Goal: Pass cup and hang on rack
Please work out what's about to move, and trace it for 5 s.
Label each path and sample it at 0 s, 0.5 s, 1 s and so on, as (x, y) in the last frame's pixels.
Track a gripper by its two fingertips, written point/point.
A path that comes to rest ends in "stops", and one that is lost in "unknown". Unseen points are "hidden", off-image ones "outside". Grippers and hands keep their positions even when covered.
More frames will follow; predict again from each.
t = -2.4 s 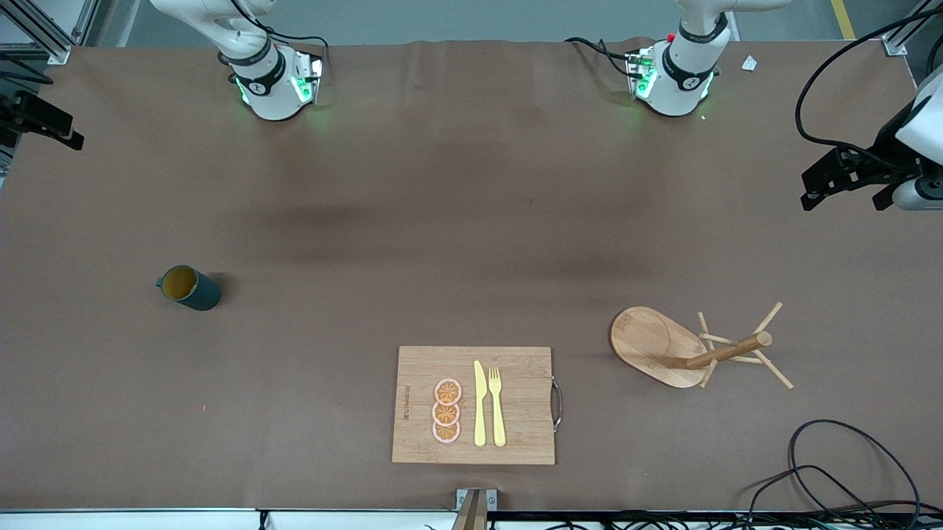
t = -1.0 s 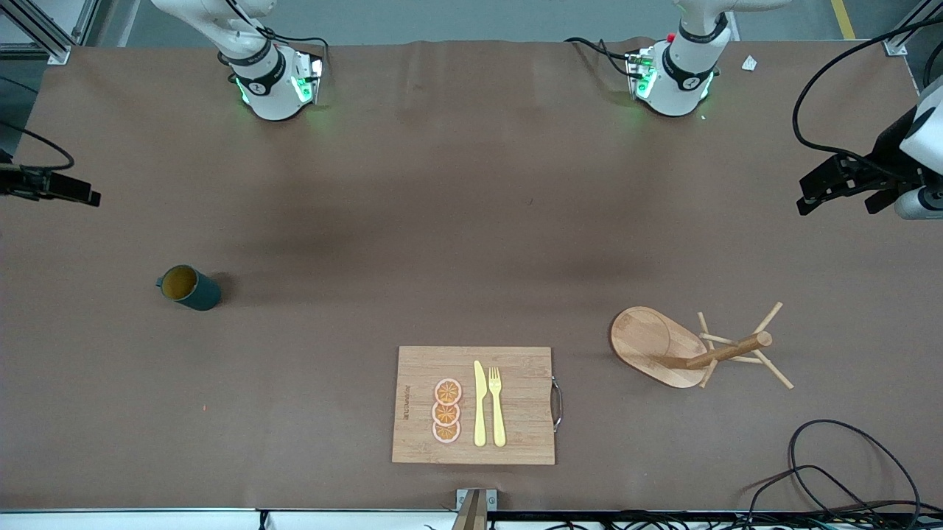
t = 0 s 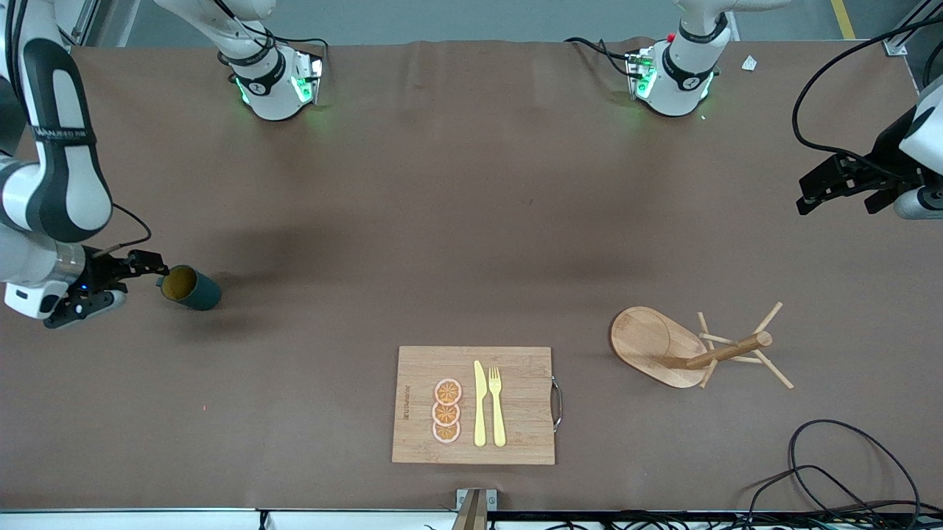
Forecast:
dark teal mug: (189, 287) (189, 287) (201, 281) (251, 272) (319, 265) (393, 259) (460, 254) (477, 250) stops
robot's left gripper: (801, 210)/(864, 209) (801, 210)/(864, 209) (801, 210)/(864, 209) (802, 211)/(865, 209) (809, 213)/(873, 210) (801, 218)/(864, 215) (775, 218)/(831, 201) (731, 207)/(778, 176) (697, 201)/(739, 166) (671, 201)/(710, 161) (606, 192)/(640, 151)
robot's right gripper: (124, 287)/(163, 270) (150, 298)/(181, 284) (177, 287)/(186, 282) (211, 282)/(213, 281) (324, 257)/(326, 257) (396, 249)/(398, 249) (440, 256)/(442, 256) (461, 248)/(462, 248) (457, 244)/(475, 244) (437, 243)/(479, 243) (309, 259)/(356, 262)

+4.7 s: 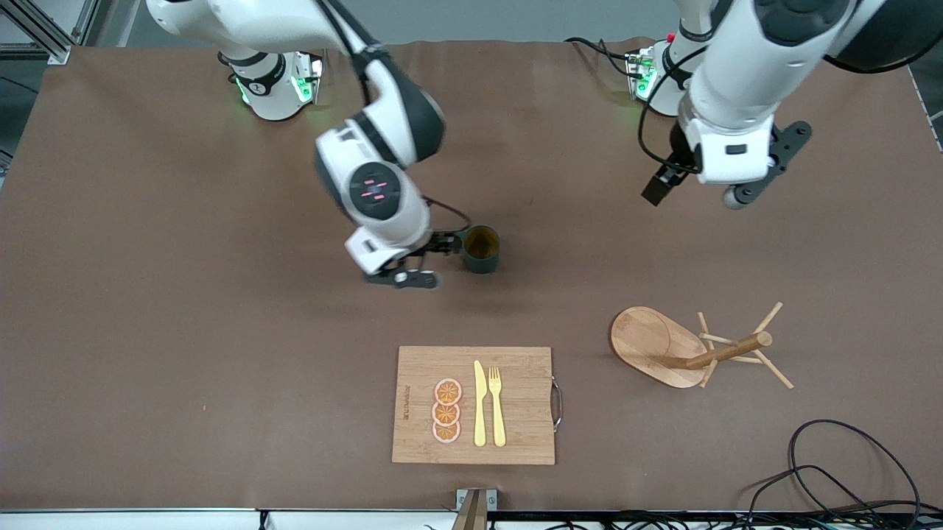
dark teal mug: (479, 249) (479, 249) (479, 249) (479, 249) (479, 249) (479, 249) (479, 249) (474, 252) (479, 269) (486, 292) (502, 318)
robot's left gripper: (654, 197)/(691, 156) (573, 197)/(603, 155) (487, 224)/(511, 189) (458, 240)/(482, 210) (448, 254)/(469, 226) (452, 260)/(471, 234) (454, 260)/(469, 239) (454, 254)/(459, 248) (448, 267)/(453, 260) (441, 286)/(445, 277) (458, 304)/(462, 294)
robot's right gripper: (402, 247)/(446, 250) (269, 260)/(317, 263) (124, 236)/(177, 237) (67, 229)/(121, 229) (37, 222)/(95, 223) (44, 215)/(101, 215) (54, 216)/(111, 216) (35, 186)/(96, 186) (21, 159)/(84, 159) stops

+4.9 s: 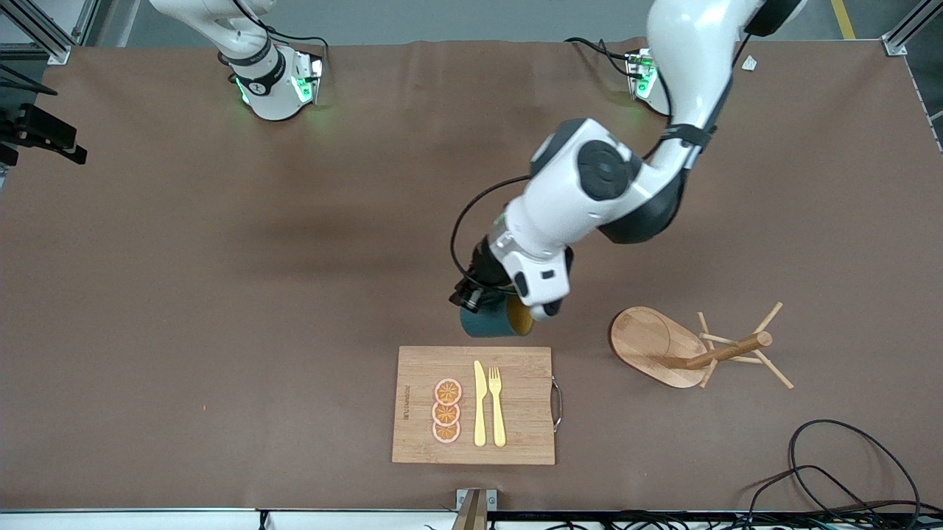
dark teal mug: (495, 315) (548, 337) (619, 341) (649, 334) (679, 336) (690, 337) (703, 336) (710, 336) (705, 338) stops
robot's left gripper: (453, 301)/(457, 291) (508, 317)/(511, 306) (592, 318)/(593, 308) (628, 310)/(628, 301) (664, 310)/(663, 302) (675, 310)/(674, 303) (697, 306)/(695, 299) (704, 308)/(702, 301) (710, 314)/(704, 298) (737, 315)/(727, 287) (752, 250)/(784, 235)

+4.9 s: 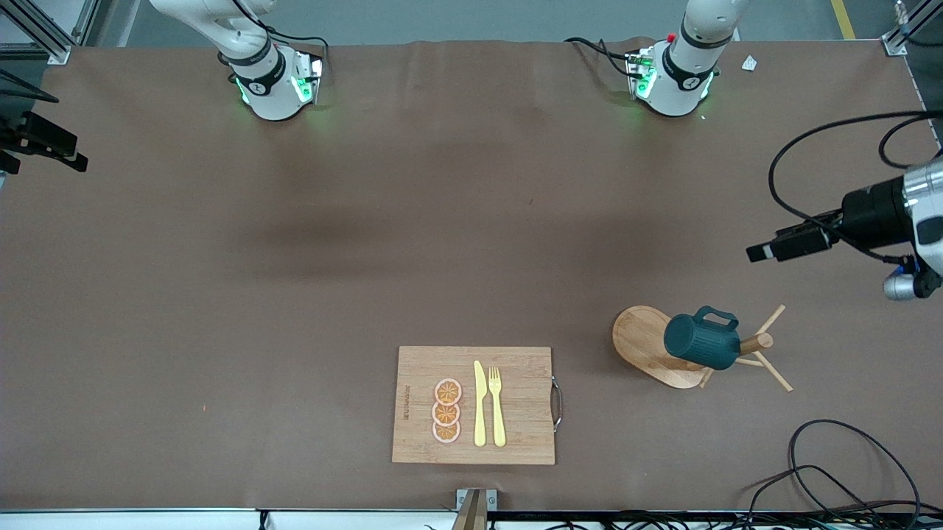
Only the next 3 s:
robot's left gripper: (749, 257)/(774, 240) (790, 238)/(847, 243) (779, 241)/(840, 250) (772, 227)/(835, 231) (775, 207)/(835, 208) (774, 184)/(833, 184) (784, 180)/(846, 179)

